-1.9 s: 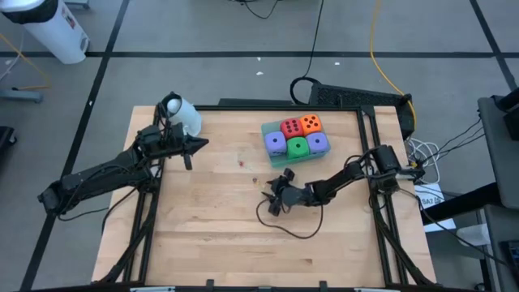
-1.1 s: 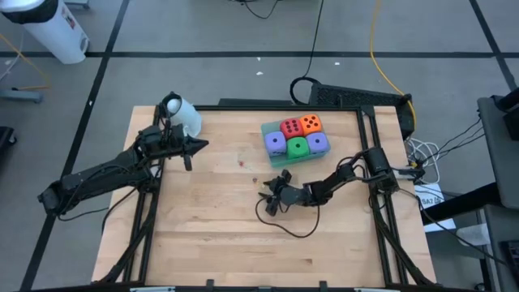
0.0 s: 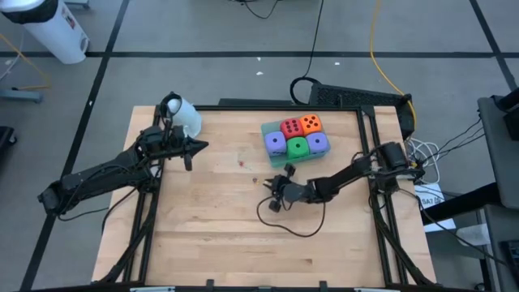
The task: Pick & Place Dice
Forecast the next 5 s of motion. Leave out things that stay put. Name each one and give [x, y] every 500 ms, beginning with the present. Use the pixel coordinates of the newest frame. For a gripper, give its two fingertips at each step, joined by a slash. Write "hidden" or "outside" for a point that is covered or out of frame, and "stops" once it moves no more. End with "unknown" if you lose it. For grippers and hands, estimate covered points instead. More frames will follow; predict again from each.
robot's left gripper: [209, 143]/[209, 144] [209, 143]/[209, 144] [209, 143]/[209, 144] [209, 143]/[209, 143] [211, 150]/[211, 151] [227, 141]/[227, 141] [257, 144]/[257, 144] [277, 144]/[277, 144] [283, 155]/[283, 155] [287, 155]/[287, 155] [275, 147]/[275, 147]
robot's right gripper: [262, 184]/[263, 181] [277, 153]/[279, 151] [282, 156]/[283, 153] [282, 158]/[288, 149] [282, 157]/[289, 146] [281, 151]/[287, 139] [280, 151]/[286, 140] stops

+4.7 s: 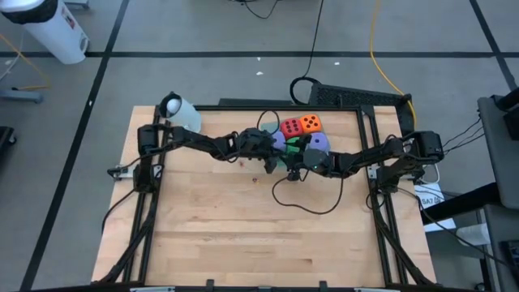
robot's left gripper: [284, 152]/[284, 152] [252, 143]/[252, 143] [232, 146]/[232, 147] [228, 145]/[228, 145] [228, 145]/[228, 145] [228, 145]/[228, 146] [228, 144]/[228, 145] [228, 145]/[228, 146] [222, 148]/[223, 149] [219, 145]/[219, 146] [219, 145]/[219, 146]
robot's right gripper: [279, 155]/[283, 143] [278, 155]/[283, 143] [270, 171]/[272, 158] [255, 189]/[257, 178] [254, 188]/[257, 178] [252, 187]/[256, 178] [253, 188]/[256, 179] [252, 189]/[256, 181] [252, 192]/[255, 183] [259, 194]/[263, 185] [258, 189]/[262, 180]

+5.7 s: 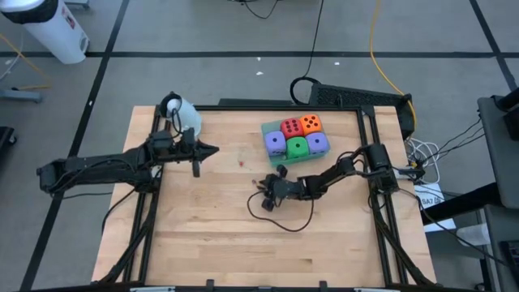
robot's left gripper: [219, 148]/[220, 149] [220, 153]/[220, 154] [220, 152]/[220, 152] [224, 147]/[224, 148] [253, 147]/[253, 147] [279, 157]/[279, 157] [281, 158]/[281, 158] [276, 157]/[276, 158] [240, 152]/[240, 152] [217, 139]/[218, 140] [218, 139]/[218, 140]
robot's right gripper: [258, 185]/[260, 181] [258, 184]/[259, 182] [275, 157]/[277, 155] [278, 157]/[280, 153] [276, 158]/[280, 149] [276, 157]/[281, 148] [278, 157]/[281, 149] [276, 159]/[280, 150] [274, 162]/[278, 153] [262, 185]/[264, 175] [249, 184]/[252, 175]

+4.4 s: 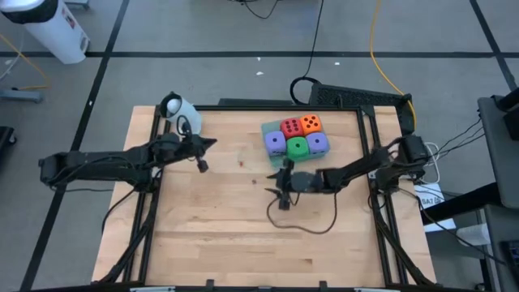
robot's right gripper: [265, 186]/[267, 176] [248, 187]/[251, 178] [251, 185]/[254, 176] [251, 182]/[252, 179] [252, 173]/[253, 171] [272, 150]/[273, 147] [269, 150]/[273, 139] [249, 166]/[252, 154] [235, 167]/[238, 156] [238, 166]/[241, 156] [239, 166]/[241, 157]

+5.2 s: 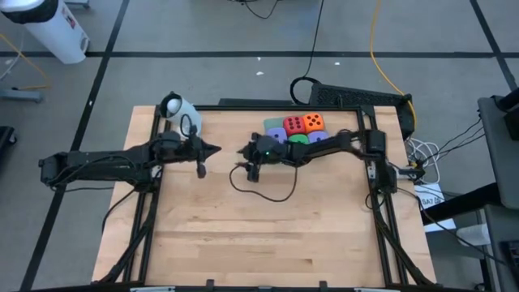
robot's left gripper: [222, 147]/[222, 148] [227, 157]/[227, 157] [234, 159]/[235, 166] [241, 156]/[244, 170] [240, 158]/[243, 170] [237, 162]/[240, 174] [240, 169]/[240, 170] [254, 162]/[254, 163] [252, 164]/[252, 166] [271, 180]/[271, 190] [280, 170]/[282, 182]
robot's right gripper: [236, 164]/[238, 154] [264, 138]/[264, 137] [303, 147]/[303, 147] [308, 147]/[308, 147] [308, 147]/[308, 147] [308, 148]/[308, 148] [308, 148]/[308, 148] stops

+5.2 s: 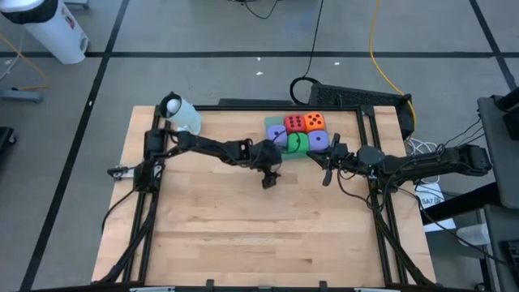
robot's left gripper: [280, 163]/[282, 176] [278, 170]/[278, 182] [276, 170]/[276, 178] [277, 173]/[277, 175] [285, 168]/[285, 170] [283, 144]/[284, 147] [283, 137]/[286, 152] [286, 140]/[286, 155] [285, 145]/[285, 146] [286, 142]/[284, 160] [268, 136]/[267, 151]

